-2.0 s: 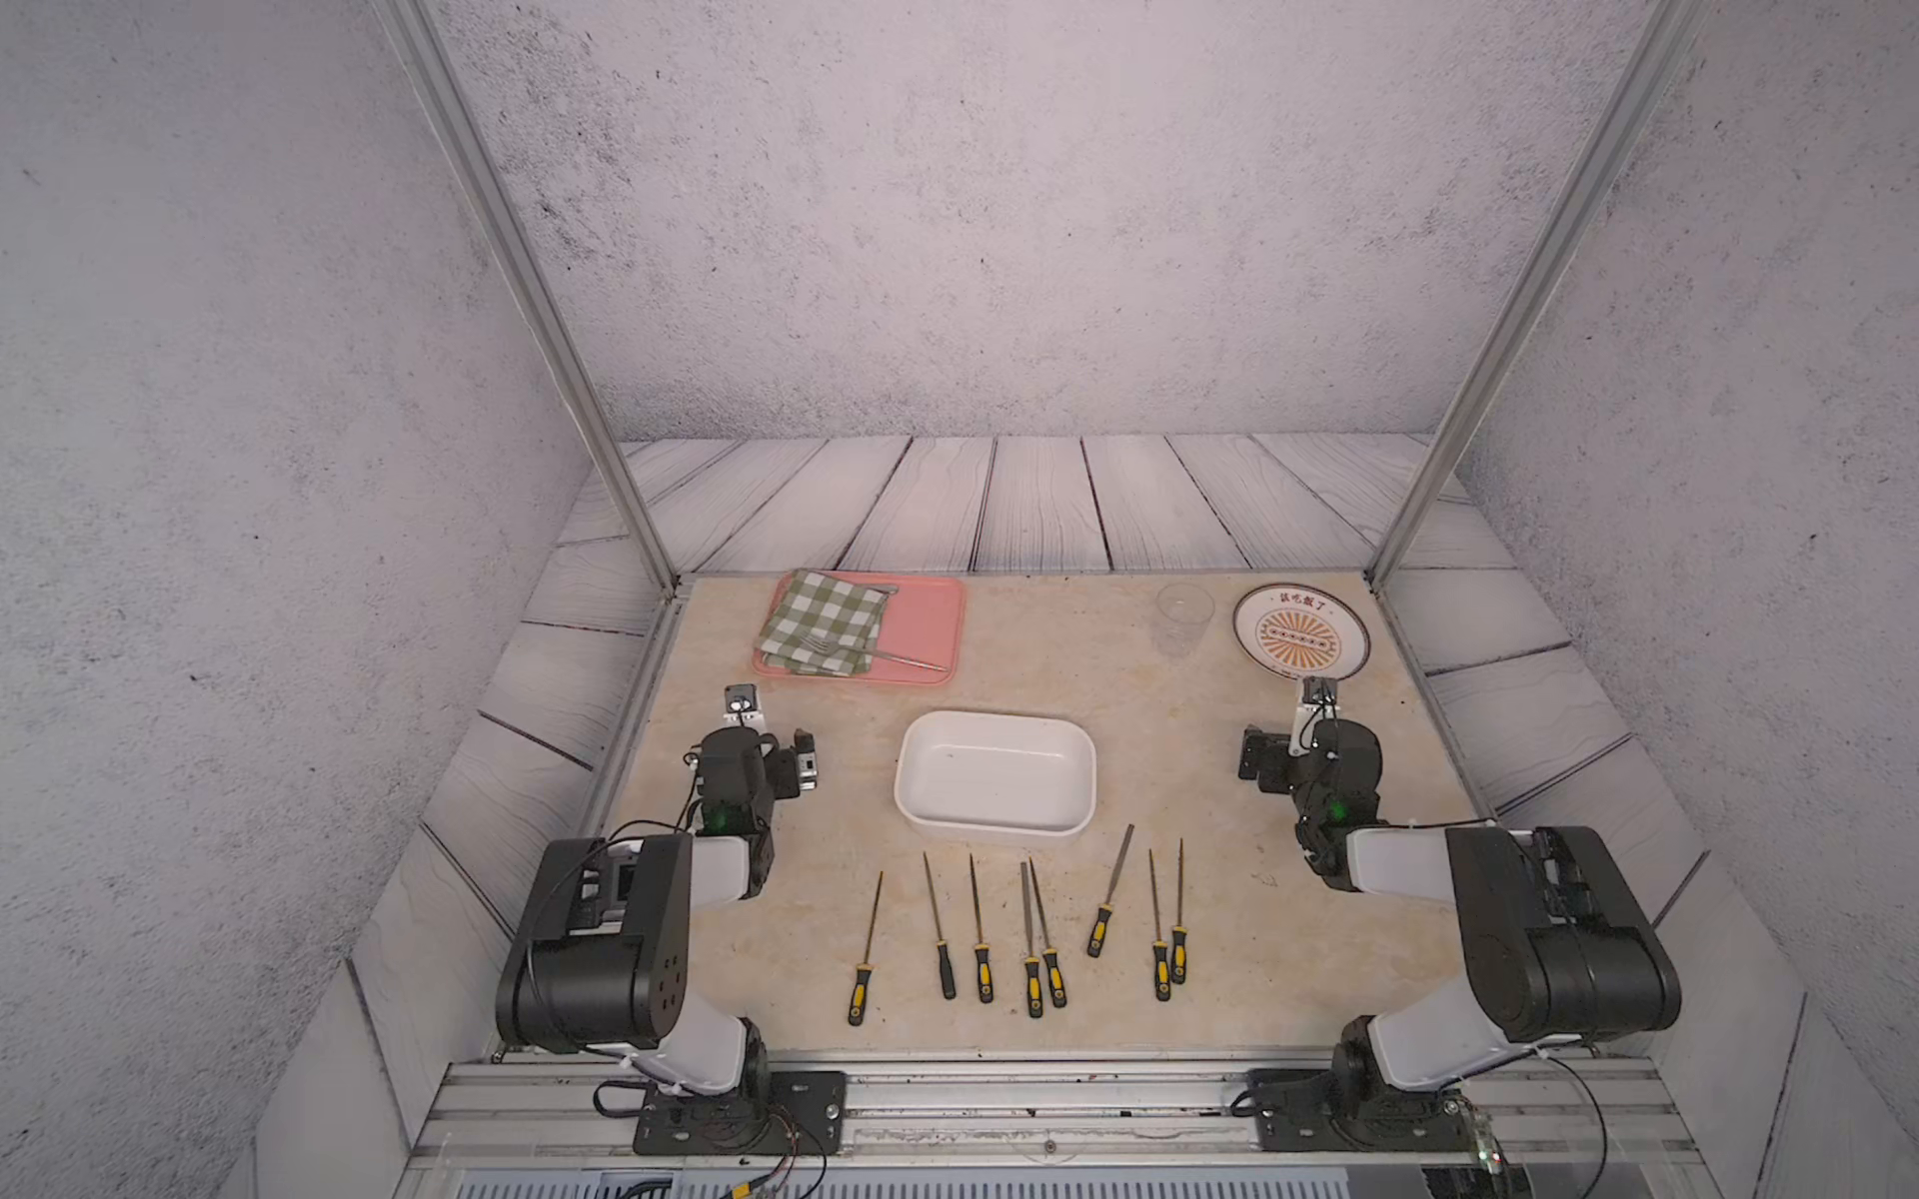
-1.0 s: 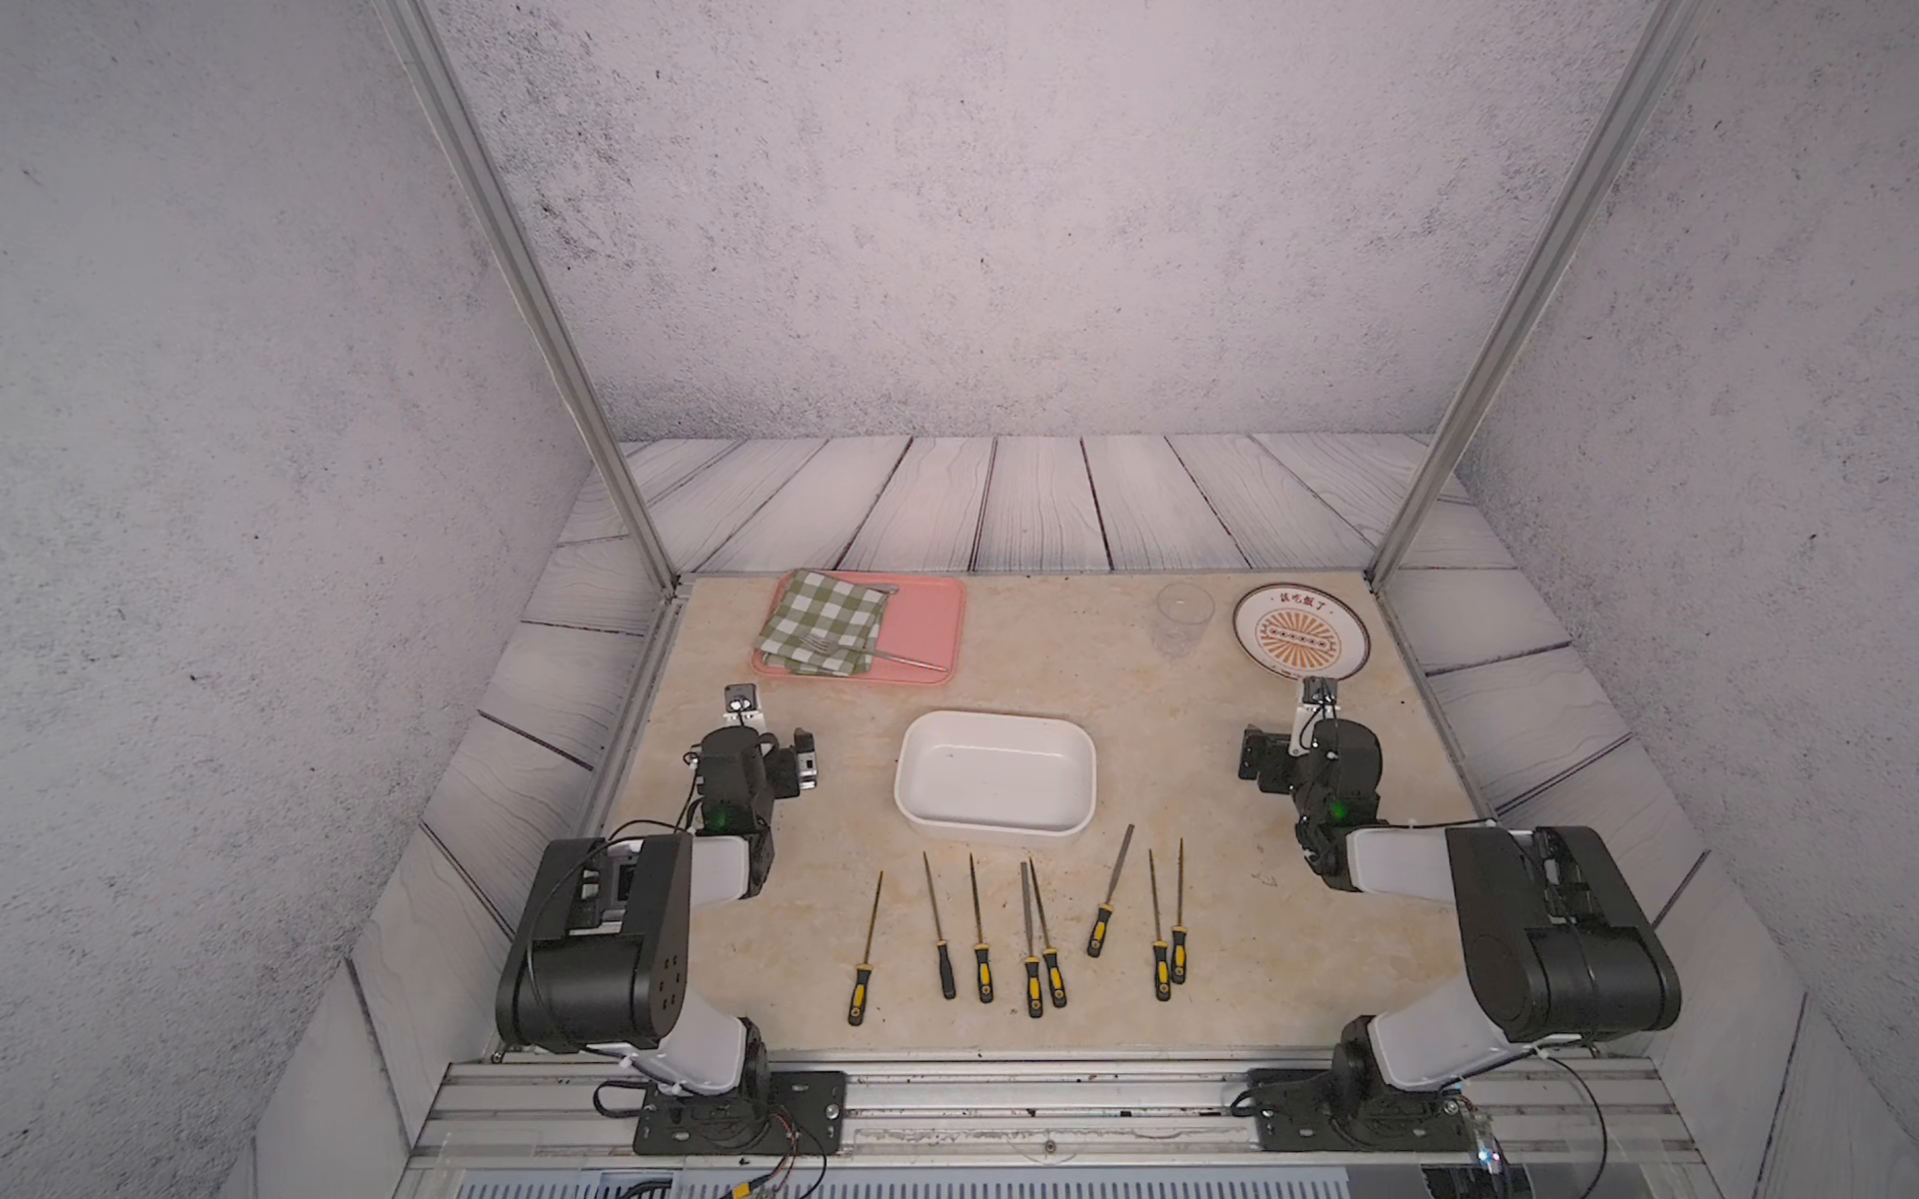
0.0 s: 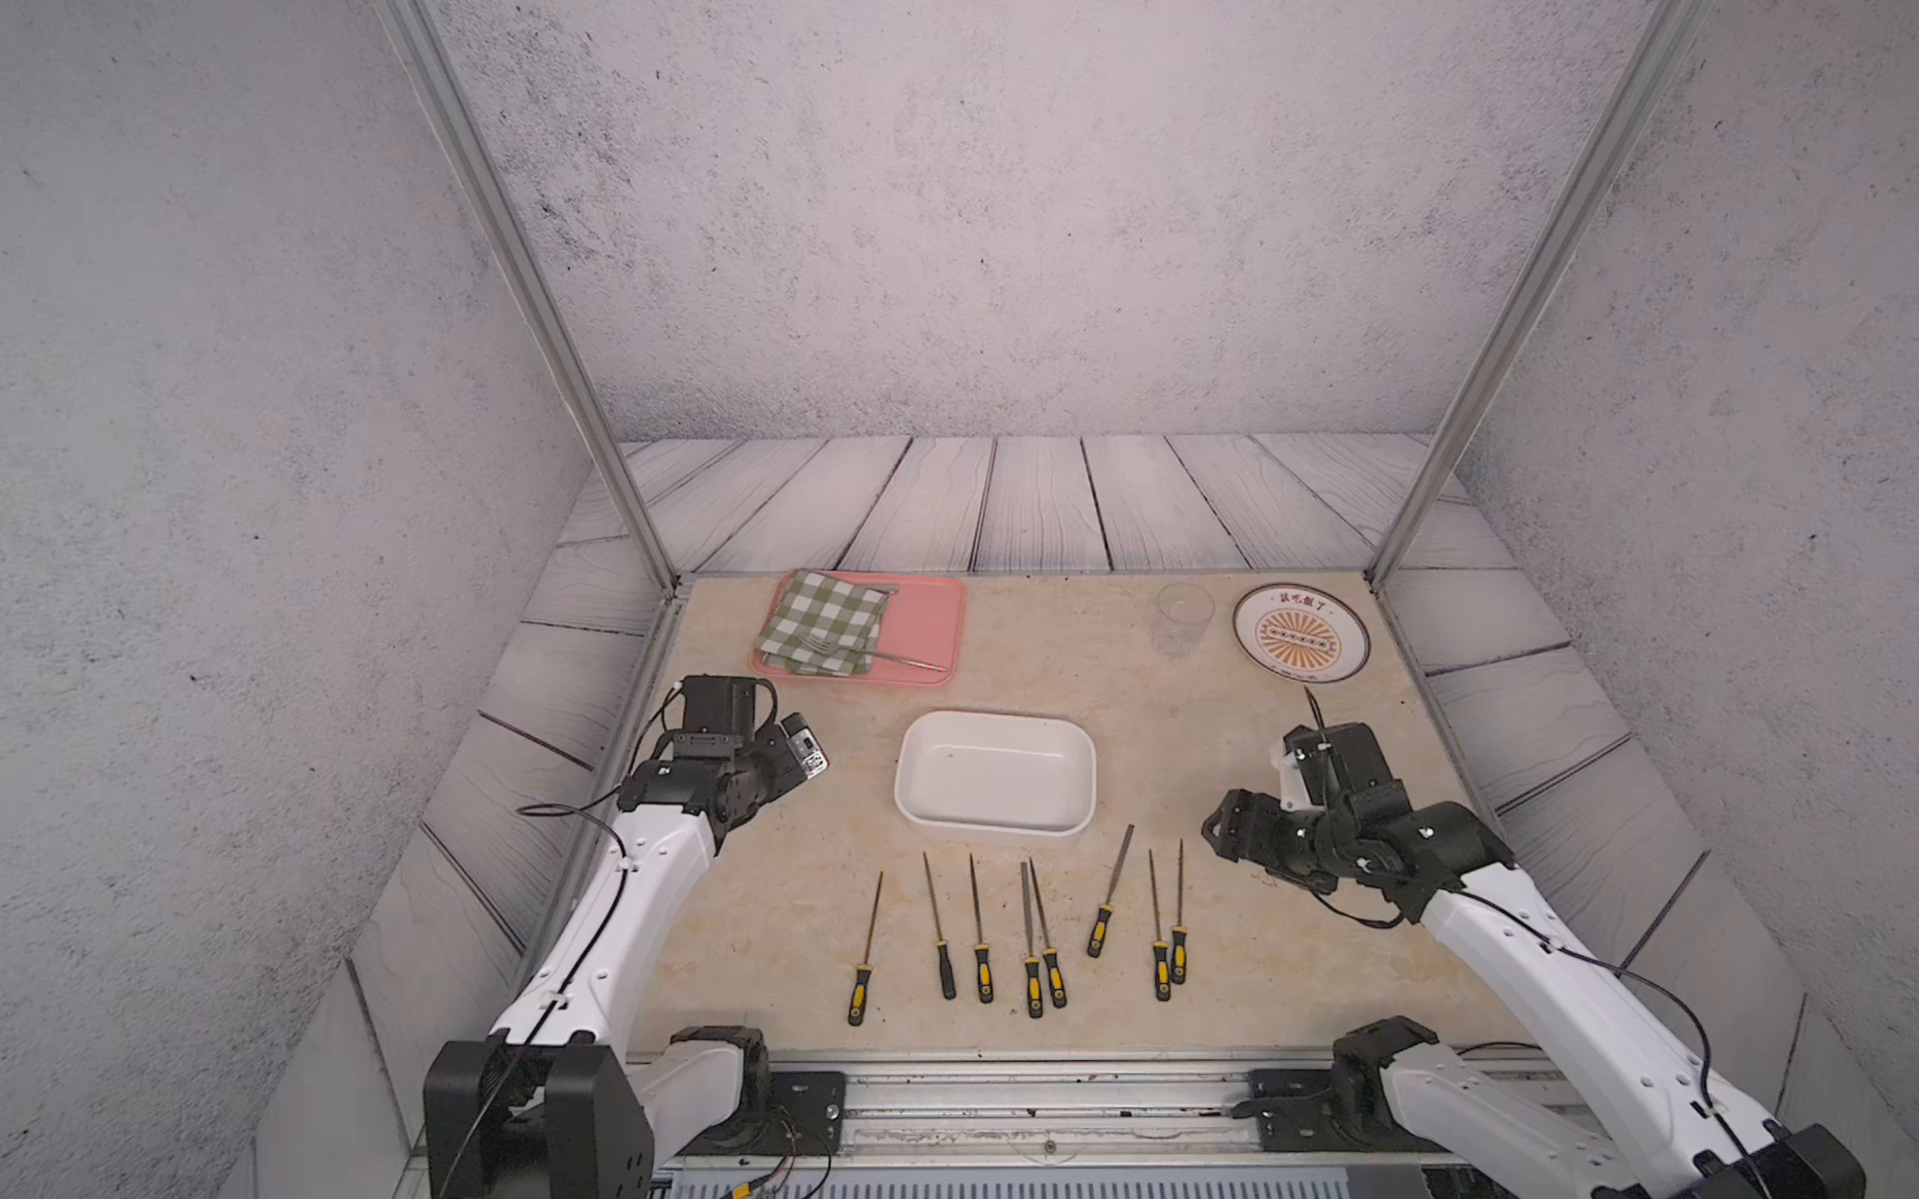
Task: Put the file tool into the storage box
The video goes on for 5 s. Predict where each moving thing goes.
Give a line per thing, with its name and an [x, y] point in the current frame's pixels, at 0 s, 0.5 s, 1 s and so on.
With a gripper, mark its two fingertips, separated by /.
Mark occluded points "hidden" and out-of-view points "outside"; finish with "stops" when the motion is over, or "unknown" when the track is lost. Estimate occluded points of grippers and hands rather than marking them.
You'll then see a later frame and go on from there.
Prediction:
file with black and yellow handle: [1157, 929] [1157, 929] [1157, 929] [1157, 924] [1157, 911] [1118, 831] [1041, 743] [1014, 764] [1009, 786] stops
left gripper: [765, 770]/[750, 785] [805, 792]/[794, 811] [838, 781]/[832, 802] [845, 784]/[839, 805] [843, 772]/[837, 793] [829, 762]/[821, 783] [807, 762]/[795, 780] [812, 777]/[800, 795] [817, 772]/[805, 790] stops
right gripper: [1229, 842]/[1256, 833] [1181, 926]/[1211, 917] [1156, 944]/[1185, 939] [1150, 942]/[1175, 938] [1155, 935]/[1175, 930] [1129, 868]/[1145, 861] [1069, 782]/[1080, 770] [1044, 787]/[1052, 771] [1037, 799]/[1044, 779] [1078, 776]/[1096, 760] [1162, 860]/[1190, 849]

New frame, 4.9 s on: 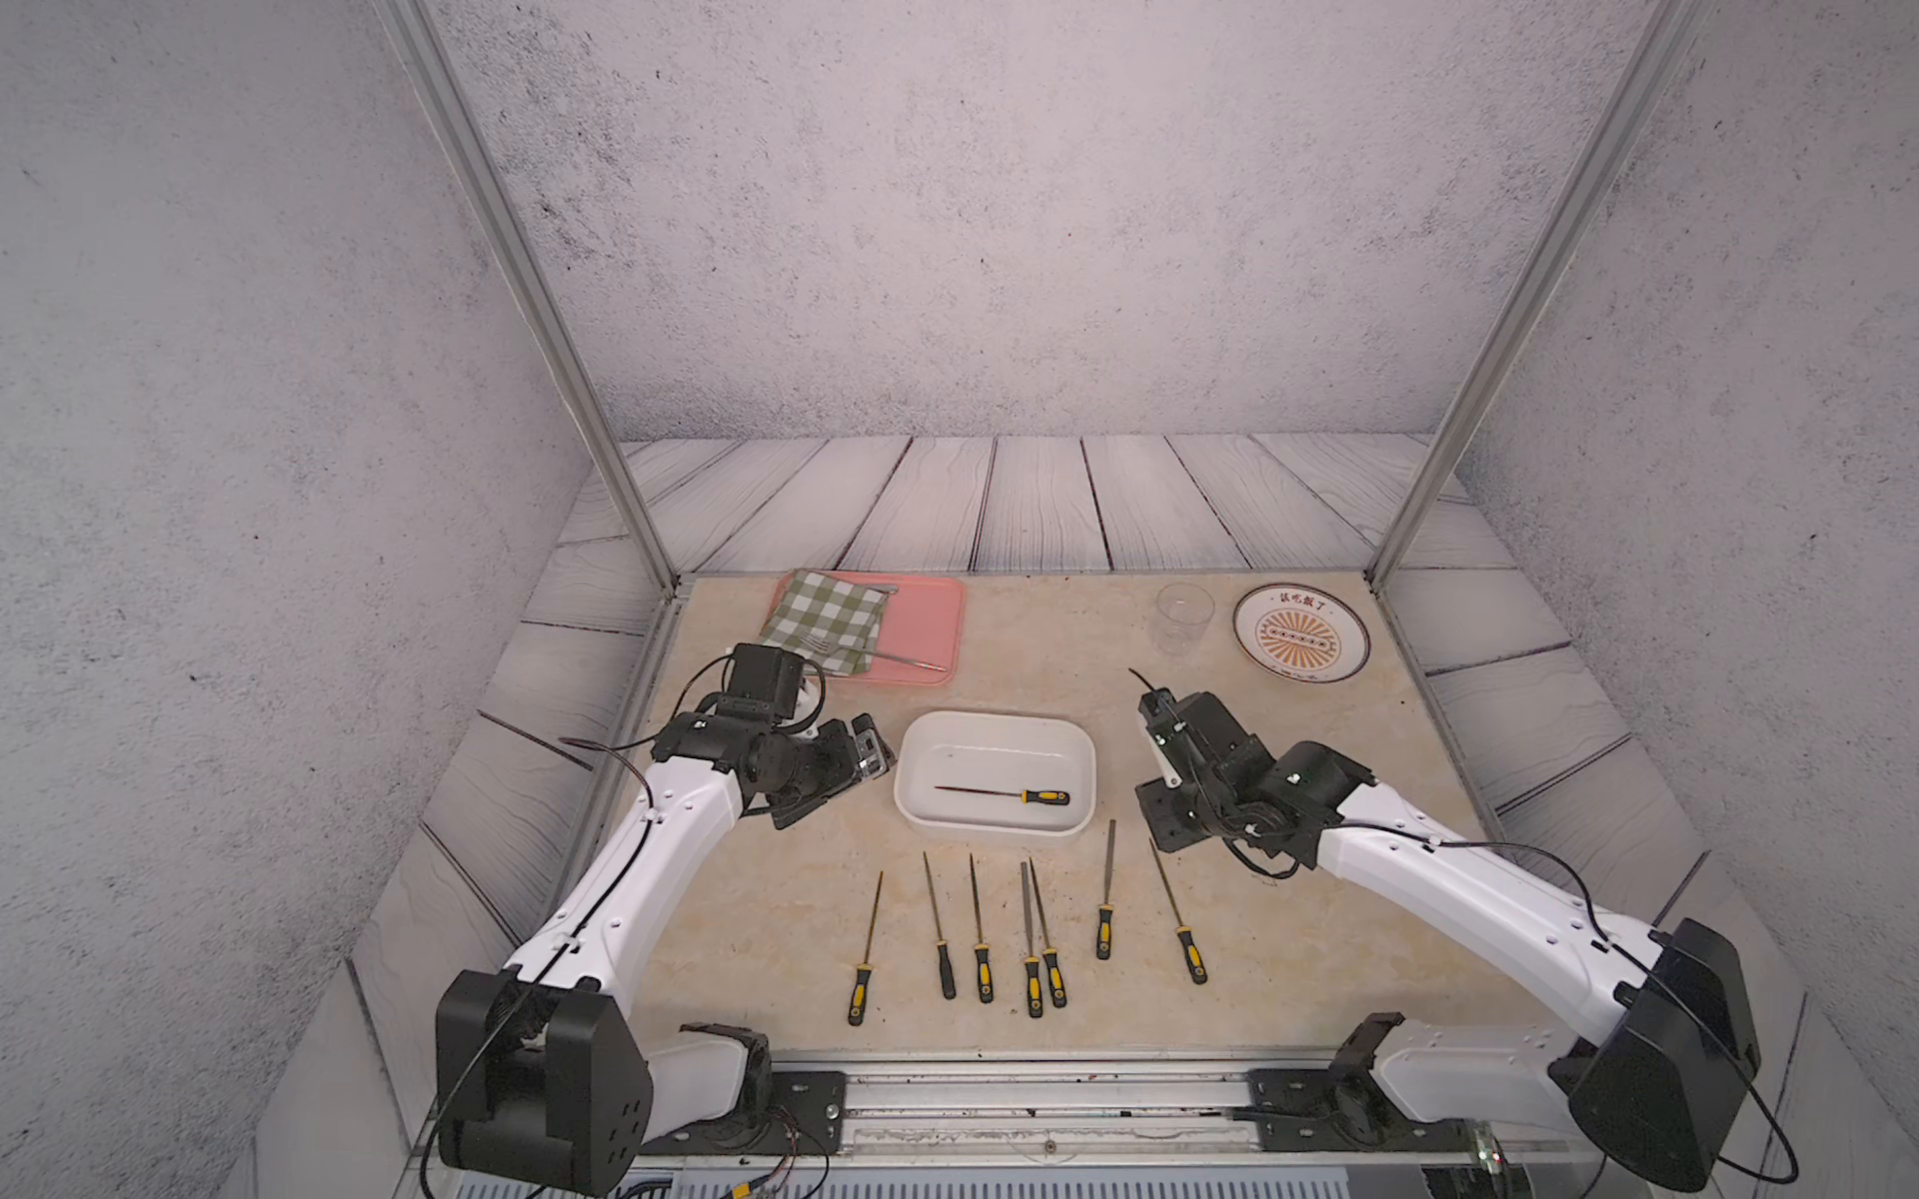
file with black and yellow handle: [1181, 917] [1181, 917] [1181, 917] [1180, 915] [1178, 907] [1176, 877] [1171, 831] [1141, 783] [1075, 740] [1031, 737] [1011, 751]
right gripper: [1157, 833]/[1184, 821] [1174, 935]/[1204, 925] [1175, 950]/[1205, 941] [1177, 950]/[1200, 942] [1180, 942]/[1198, 936] [1181, 917]/[1199, 911] [1184, 882]/[1202, 874] [1167, 839]/[1183, 828] [1105, 788]/[1118, 776] [1063, 771]/[1073, 757] [1042, 777]/[1051, 762]

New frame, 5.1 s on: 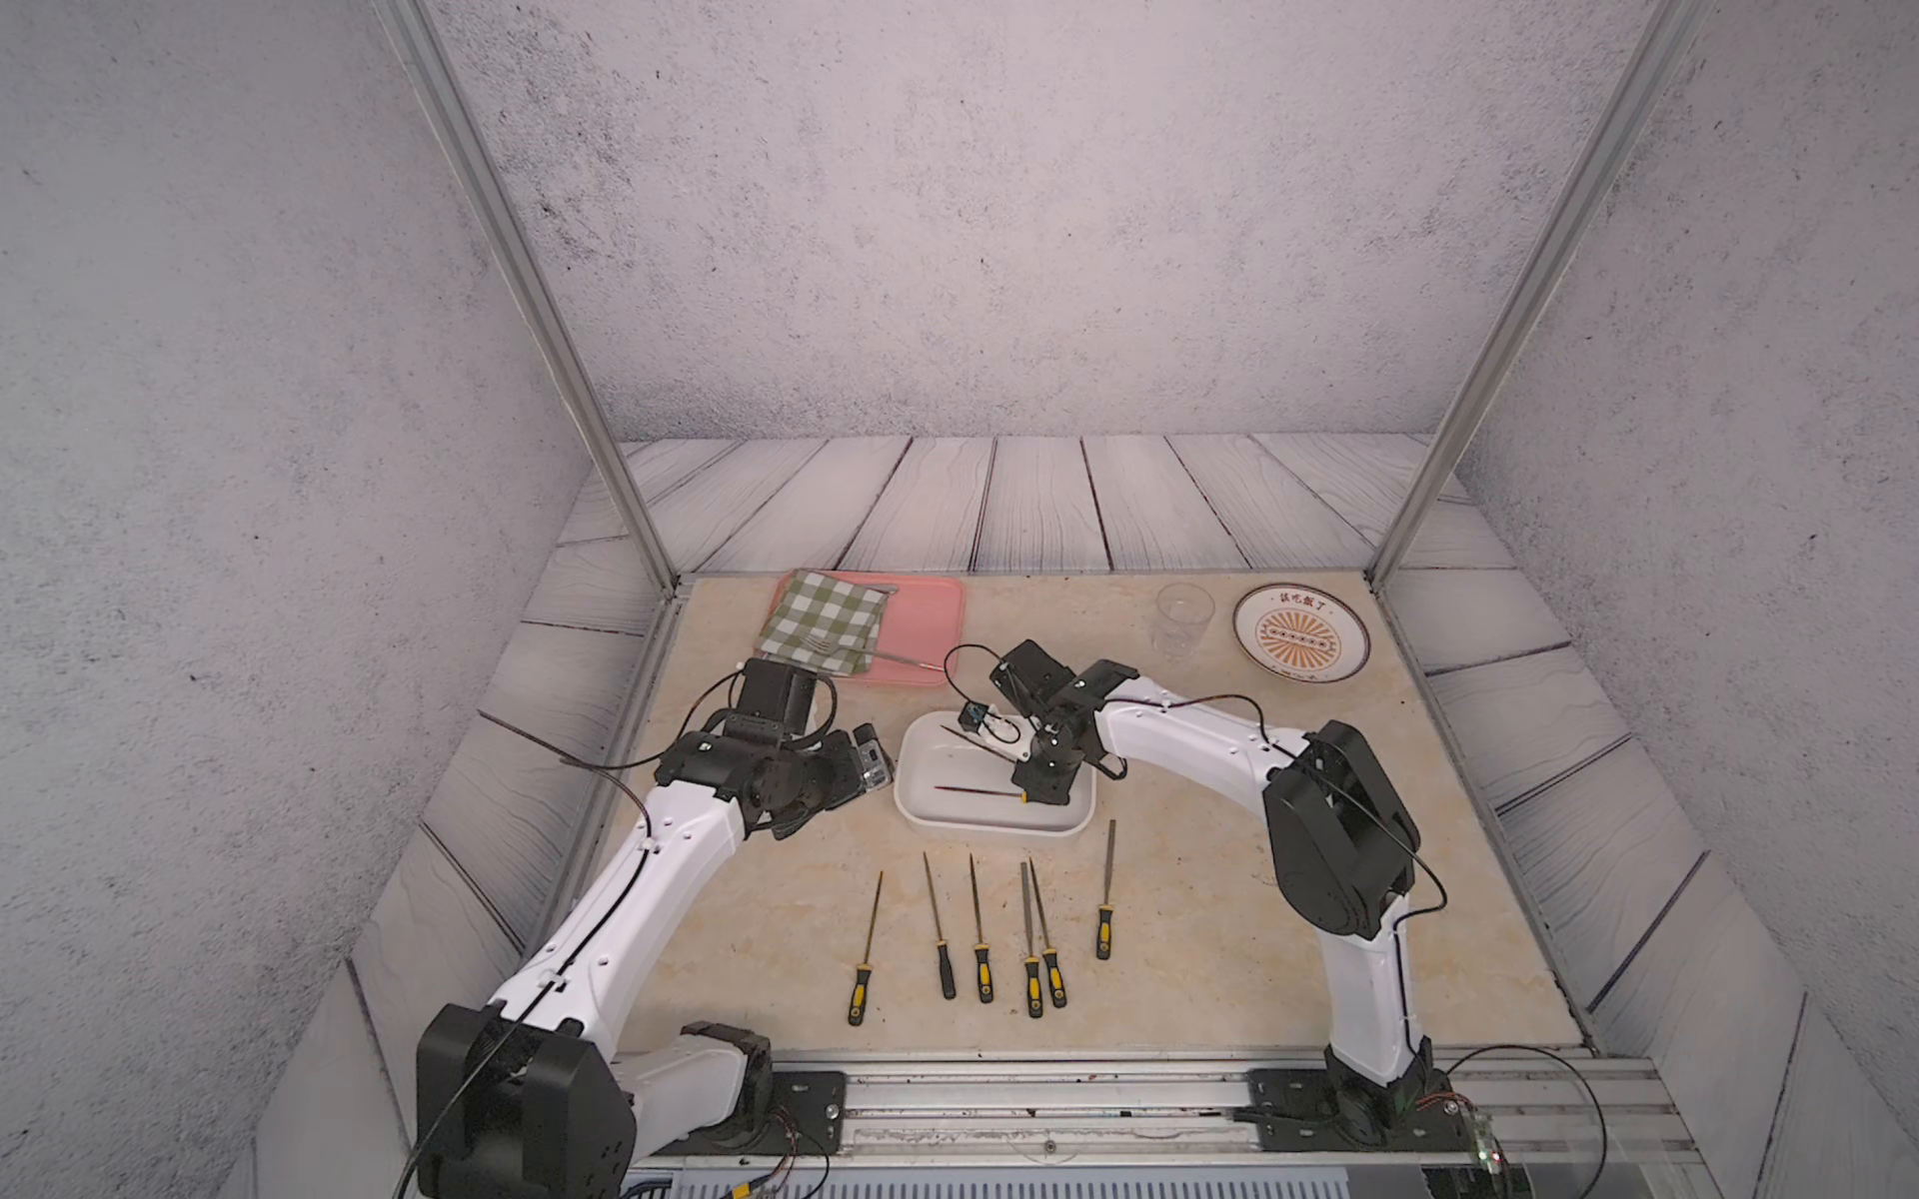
left gripper: [822, 776]/[810, 794] [825, 785]/[813, 803] [825, 791]/[813, 809] [828, 781]/[816, 799] [838, 762]/[826, 780] [846, 758]/[834, 776] [846, 758]/[834, 776] [846, 770]/[834, 788] [858, 770]/[846, 788] stops
right gripper: [1037, 779]/[1046, 764] [1031, 782]/[1037, 767] [1029, 785]/[1035, 770] [1029, 774]/[1039, 751] [1077, 791]/[1094, 773] [1128, 864]/[1155, 854] [1098, 903]/[1128, 899] [1091, 908]/[1121, 905] [1118, 917]/[1145, 908] [1103, 923]/[1133, 911] [1109, 926]/[1127, 920]

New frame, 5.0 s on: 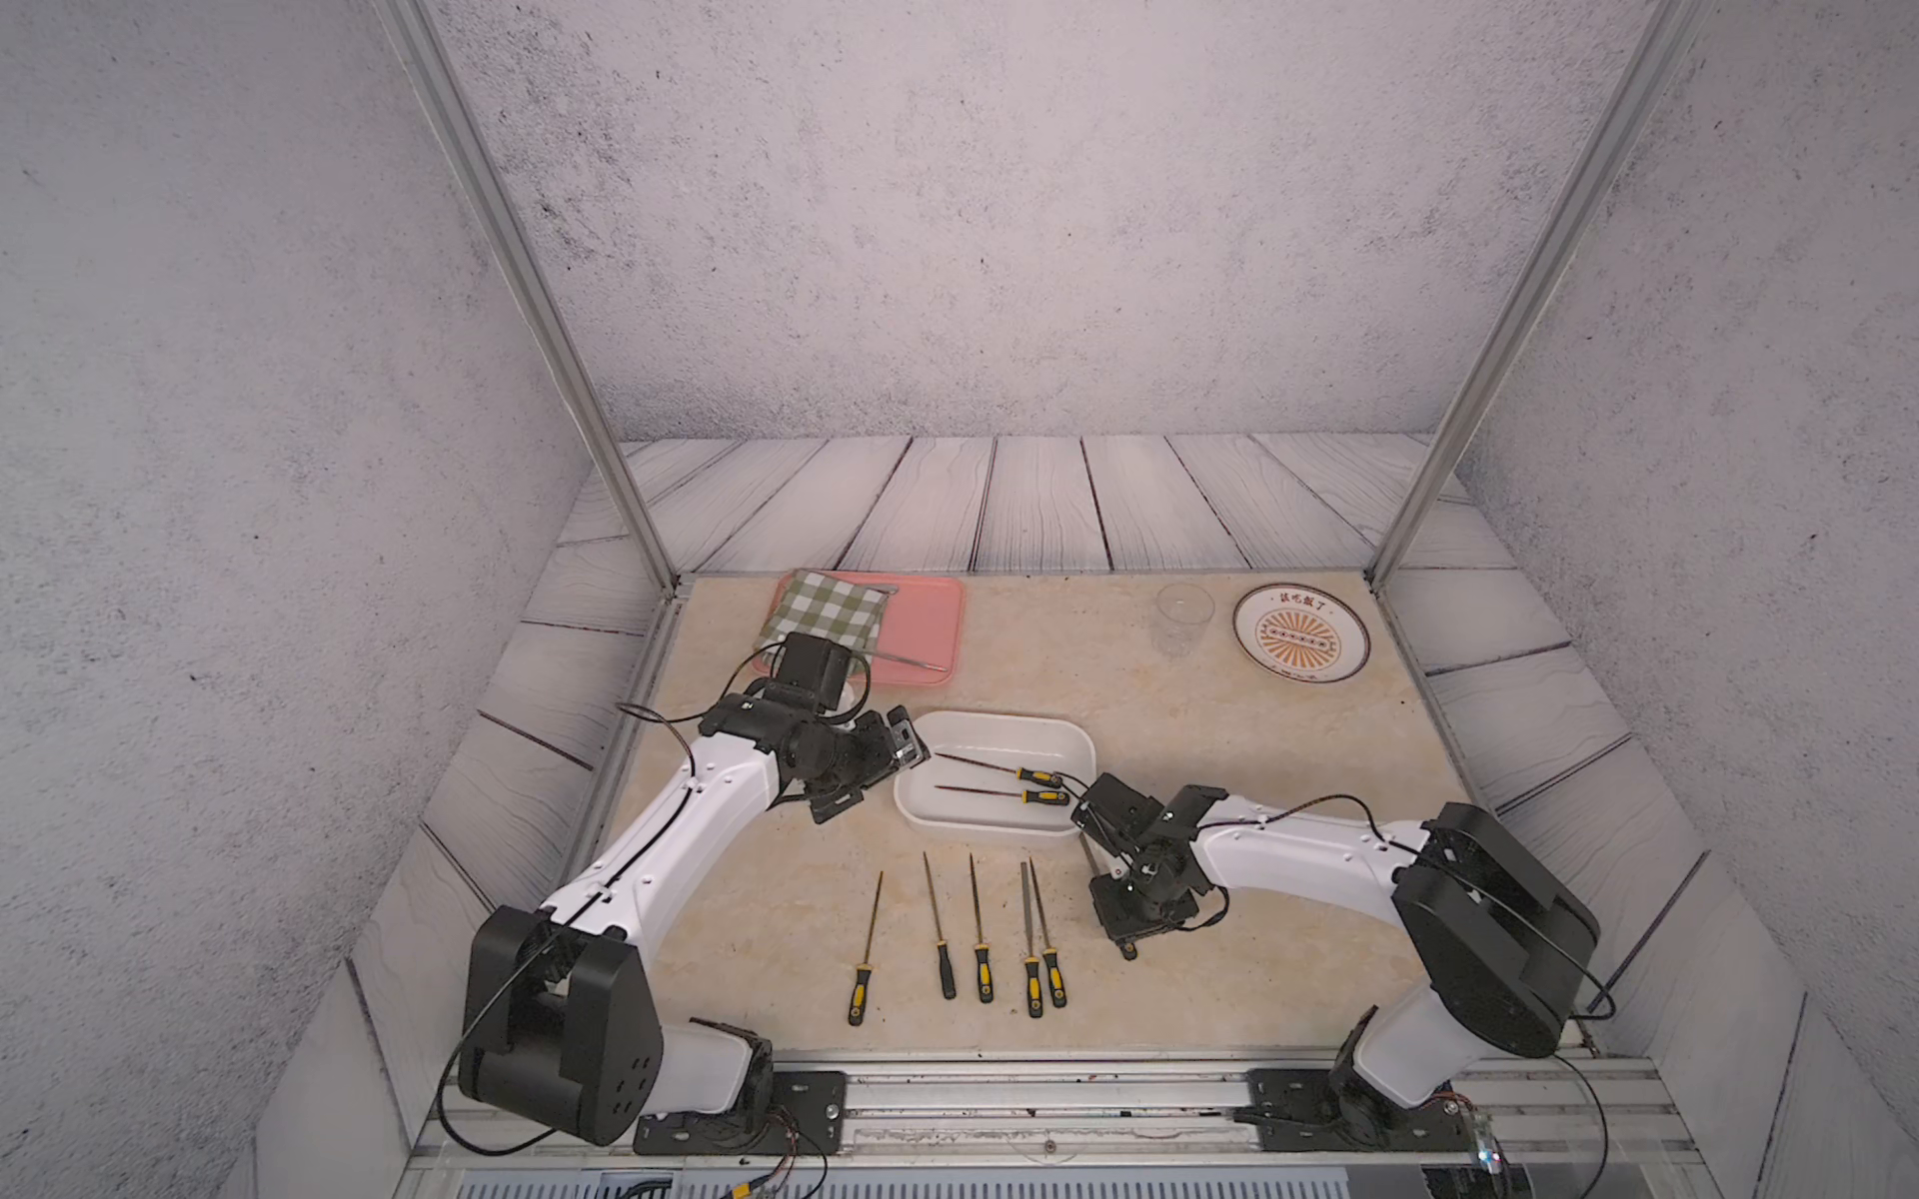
flat file with black and yellow handle: [1109, 899] [1148, 887] [1157, 793] [1071, 720] [1016, 752] [1022, 773] [1005, 771] [997, 800] [989, 824] stops
left gripper: [860, 764]/[849, 782] [867, 746]/[855, 764] [854, 741]/[843, 759] [828, 743]/[816, 761] [814, 742]/[802, 760] [807, 751]/[795, 769] [809, 761]/[797, 779] [816, 745]/[804, 763] stops
right gripper: [1109, 926]/[1127, 920] [1148, 926]/[1166, 920] [1171, 846]/[1188, 837] [1101, 771]/[1115, 759] [1046, 790]/[1058, 777] [1056, 805]/[1068, 790] [1044, 801]/[1053, 786] [1039, 823]/[1045, 808] [1029, 839]/[1036, 822] [1019, 836]/[1028, 812] [1024, 783]/[1037, 761]

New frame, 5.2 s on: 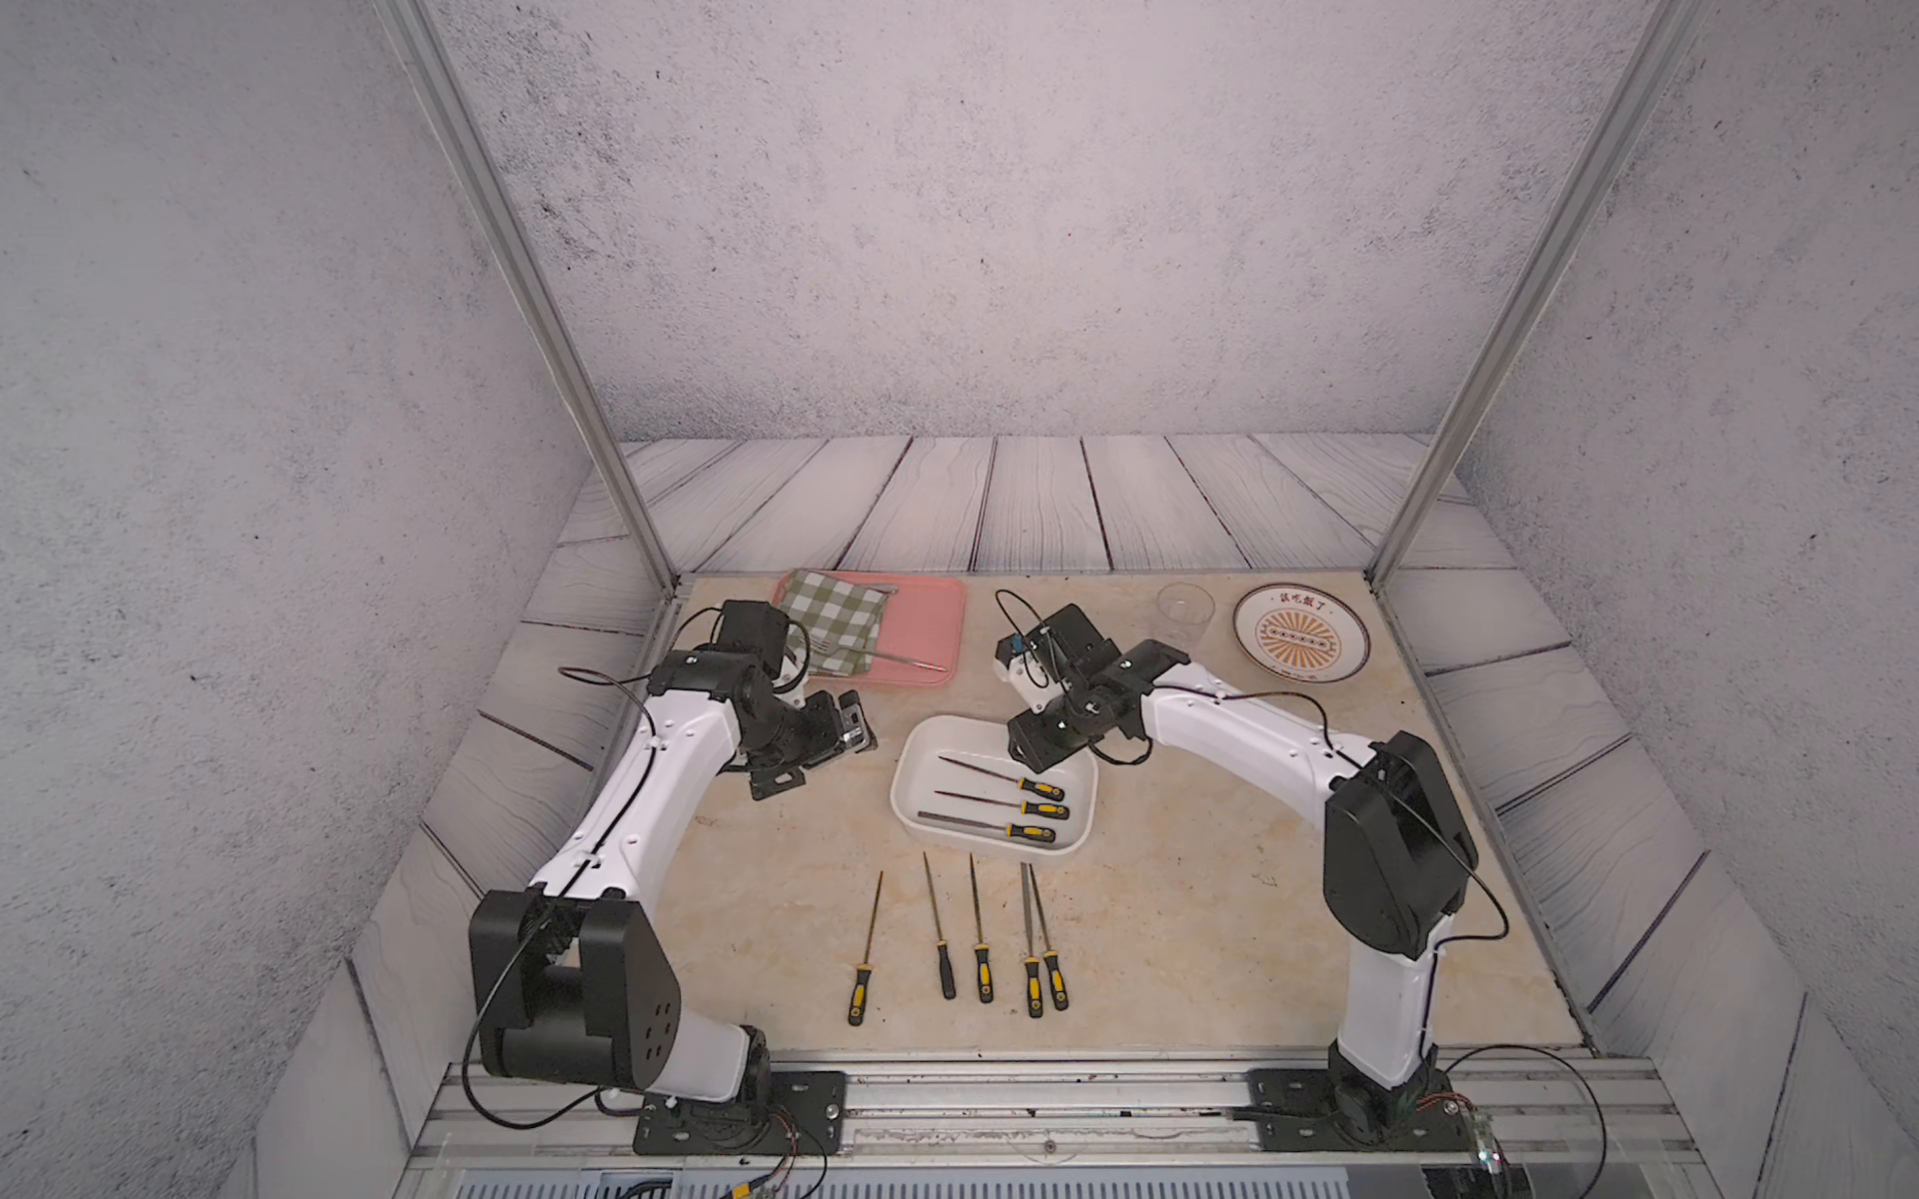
file with black and yellow handle: [1050, 941] [1050, 941] [1050, 941] [1050, 941] [1050, 941] [1050, 941] [1052, 941] [1055, 941] [1060, 940] [1079, 940] [1094, 943]
left gripper: [804, 743]/[792, 761] [805, 740]/[793, 758] [808, 739]/[796, 757] [812, 766]/[800, 784] [819, 766]/[807, 784] [825, 769]/[813, 787] stops
right gripper: [1026, 761]/[1040, 740] [1073, 790]/[1090, 771] [1097, 835]/[1116, 818] [1100, 891]/[1122, 877] [1064, 932]/[1088, 922] [1046, 955]/[1071, 946] [1046, 966]/[1073, 955] [1055, 970]/[1080, 958] [1062, 968]/[1082, 956] [1087, 970]/[1104, 958] [1111, 975]/[1126, 962]

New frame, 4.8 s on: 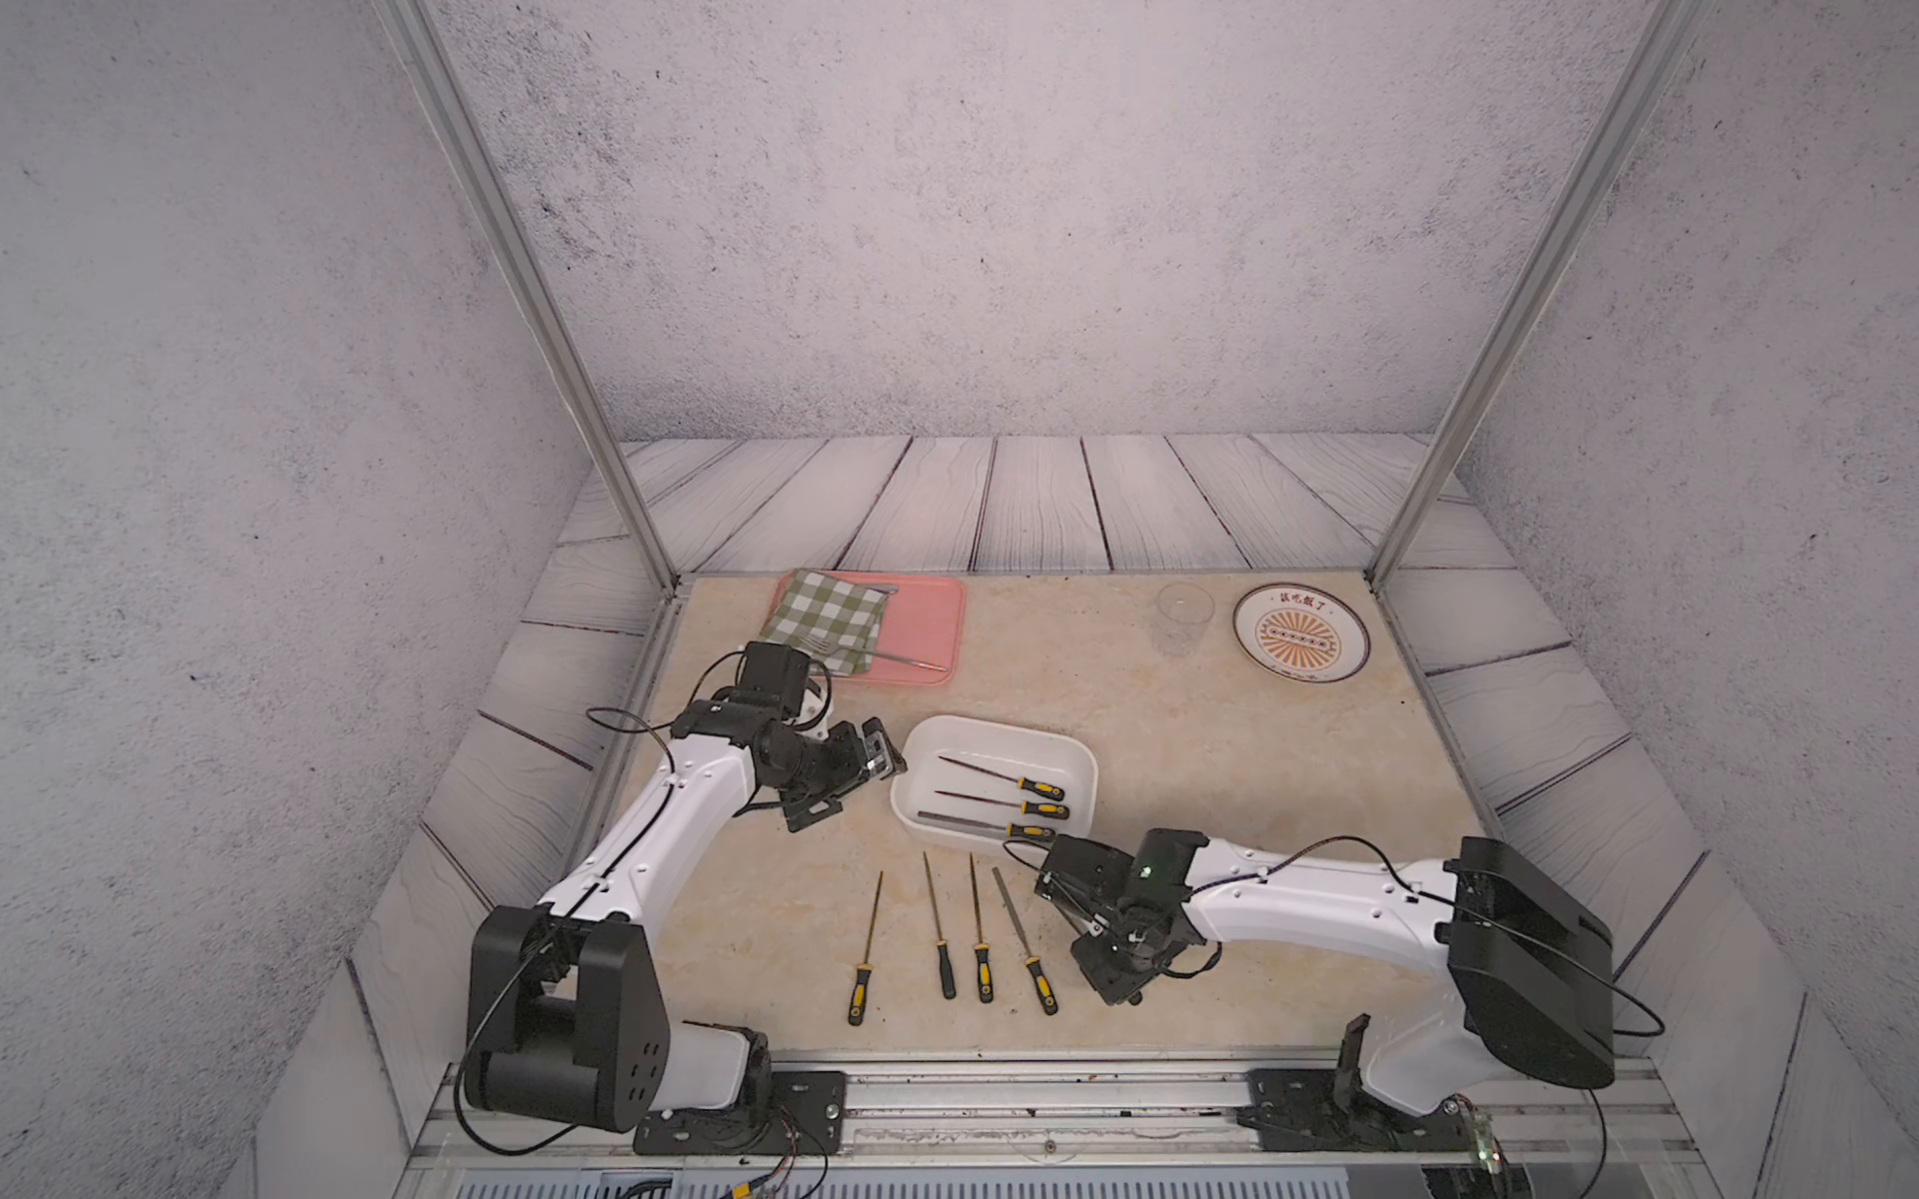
file with black and yellow handle: [1094, 944] [1094, 941] [1052, 884] [1007, 789] stops
right gripper: [1106, 974]/[1121, 962] [1118, 977]/[1133, 962] [1083, 926]/[1094, 911] [1032, 820]/[1044, 805] [1023, 801]/[1032, 786] [1017, 795]/[1026, 780] [1016, 799]/[1026, 784] [1018, 804]/[1029, 784] [1022, 804]/[1034, 780] [1055, 848]/[1072, 827] [1092, 900]/[1116, 883]

